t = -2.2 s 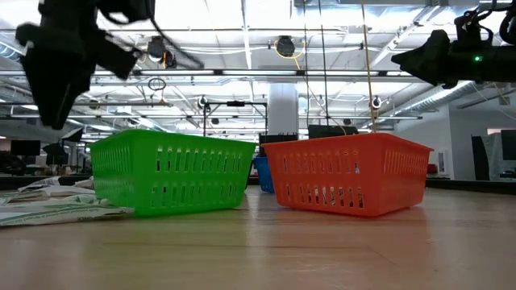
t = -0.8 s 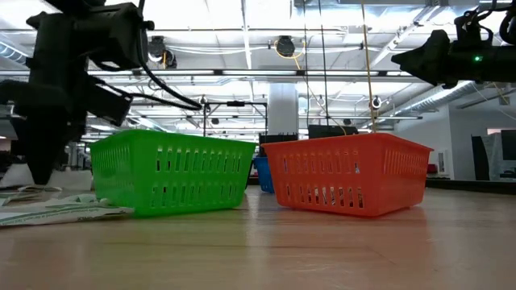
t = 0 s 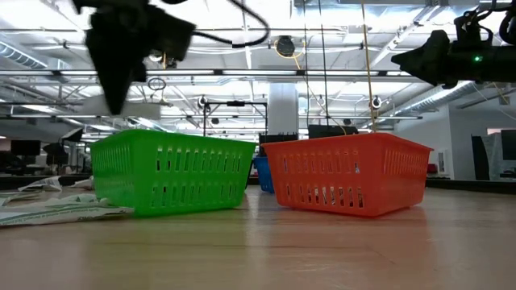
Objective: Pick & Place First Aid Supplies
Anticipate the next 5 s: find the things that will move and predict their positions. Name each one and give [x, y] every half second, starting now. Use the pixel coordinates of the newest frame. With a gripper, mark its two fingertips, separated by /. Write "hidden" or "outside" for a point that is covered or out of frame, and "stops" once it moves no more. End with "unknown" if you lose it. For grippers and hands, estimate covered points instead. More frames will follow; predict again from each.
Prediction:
white gauze packet: [121, 107] [140, 125] [153, 168] [156, 191] [156, 196] stops
white and green packet: [10, 197] [10, 197] [10, 197] [10, 197] [10, 197] [10, 197] [10, 197] [9, 182] [8, 159] [63, 161] [117, 163]
robot's left gripper: [119, 115]/[119, 115] [137, 134]/[137, 134] [147, 153]/[145, 153] [150, 123]/[162, 117] [97, 126]/[108, 121] [2, 137]/outside outside outside outside [32, 111]/[32, 111] [136, 116]/[136, 116]

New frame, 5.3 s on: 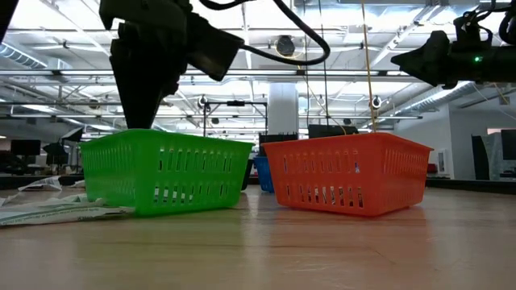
white and green packet: [150, 164] [155, 187] [156, 192] stops
white and green packet: hidden hidden hidden hidden hidden hidden hidden hidden [87, 87] [140, 123] [161, 158]
robot's left gripper: [134, 141]/[134, 141] [139, 140]/[133, 136] [114, 110]/[92, 94] outside outside outside outside outside [69, 96]/[69, 96] [156, 122]/[156, 122] [163, 154]/[162, 153]

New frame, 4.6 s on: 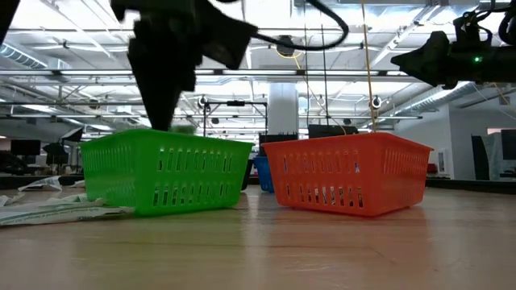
white and green packet: [153, 132] [163, 164] [163, 192] stops
robot's left gripper: [159, 137]/[159, 137] [165, 154]/[162, 153] [168, 132]/[171, 124] [93, 118]/[99, 110] outside outside outside outside outside outside outside

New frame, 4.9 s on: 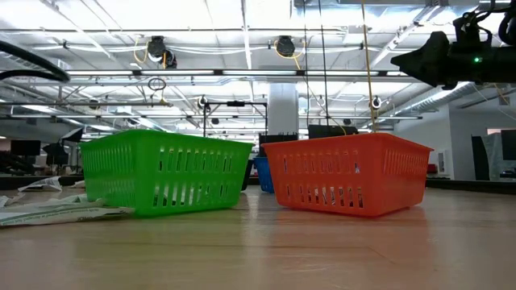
white and green packet: hidden hidden hidden [71, 96] [150, 122] [159, 179] [161, 190] stops
robot's left gripper: outside outside outside [114, 99]/[114, 99] [173, 123]/[173, 123] [176, 139]/[172, 138] [154, 115]/[163, 105] [29, 109]/[31, 100] outside outside outside

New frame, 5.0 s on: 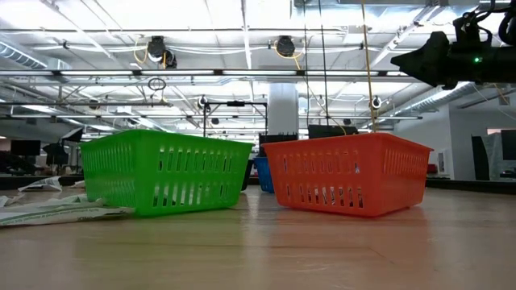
white and green packet: hidden hidden hidden [100, 90] [130, 106] [153, 130] [157, 154] [161, 178] [163, 188] stops
robot's left gripper: outside outside outside [71, 98]/[70, 98] [146, 100]/[146, 100] [172, 138]/[172, 138] [171, 141]/[170, 135] [155, 128]/[164, 120] [110, 110]/[135, 105] outside/[33, 118] outside/[20, 161]

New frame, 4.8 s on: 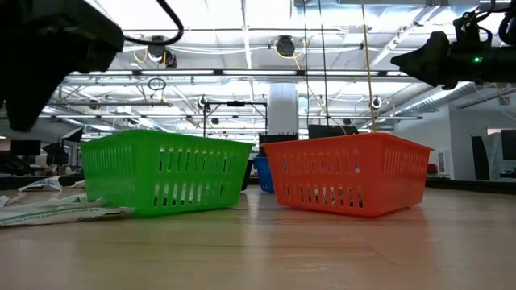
white gauze packet: [2, 201] [2, 202] [2, 207] [3, 138] [58, 87] [98, 115] [139, 143] [164, 164] [166, 172] stops
robot's left gripper: outside/[17, 133] outside/[17, 197] outside outside [65, 99]/[65, 99] [162, 90]/[162, 90] [153, 143]/[154, 143] [148, 147]/[166, 145] [129, 123]/[157, 114] [5, 71]/[4, 44] outside

